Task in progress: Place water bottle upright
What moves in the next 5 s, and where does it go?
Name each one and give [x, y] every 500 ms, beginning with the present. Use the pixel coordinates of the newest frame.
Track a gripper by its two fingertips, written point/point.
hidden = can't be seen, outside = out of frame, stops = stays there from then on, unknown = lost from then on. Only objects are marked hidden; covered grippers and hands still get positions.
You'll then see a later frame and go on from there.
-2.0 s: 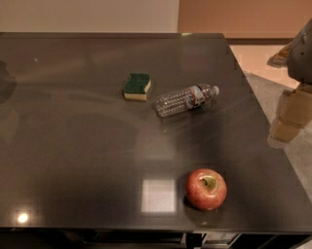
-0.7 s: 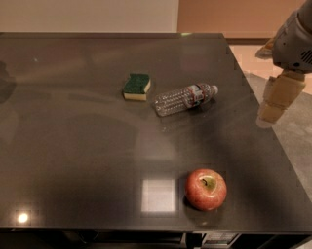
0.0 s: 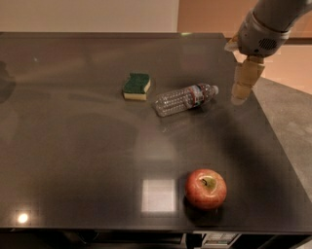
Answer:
clear plastic water bottle: [185, 99] [185, 99] [185, 99] [185, 99] [185, 96] [184, 92] [181, 87] [186, 79] [191, 77] [196, 75] [198, 73]
robot gripper: [237, 102]/[226, 48] [223, 100]/[209, 52] [210, 104]/[192, 60] [203, 106]/[185, 68] [201, 101]/[188, 76] [198, 96]/[189, 79] [195, 88]/[185, 72] [199, 79]/[186, 65] [205, 73]/[187, 60] [211, 68]/[189, 55] [206, 64]/[192, 52]

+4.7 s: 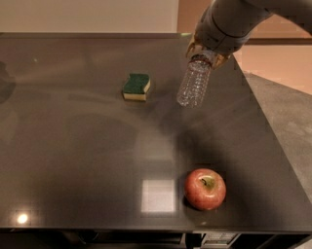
clear plastic water bottle: [198, 74] [198, 73] [198, 72] [197, 70] [195, 66] [192, 63] [192, 66] [192, 72] [190, 78] [189, 81] [188, 84]
robot gripper: [213, 66]/[190, 53] [203, 63]/[194, 51] [194, 59]/[198, 49] [187, 56]/[200, 48] [185, 54]/[197, 46] [183, 51]/[195, 45] [181, 57]/[194, 51] [180, 67]/[195, 59] [178, 75]/[200, 65] [177, 79]/[200, 69] [176, 82]/[199, 72]

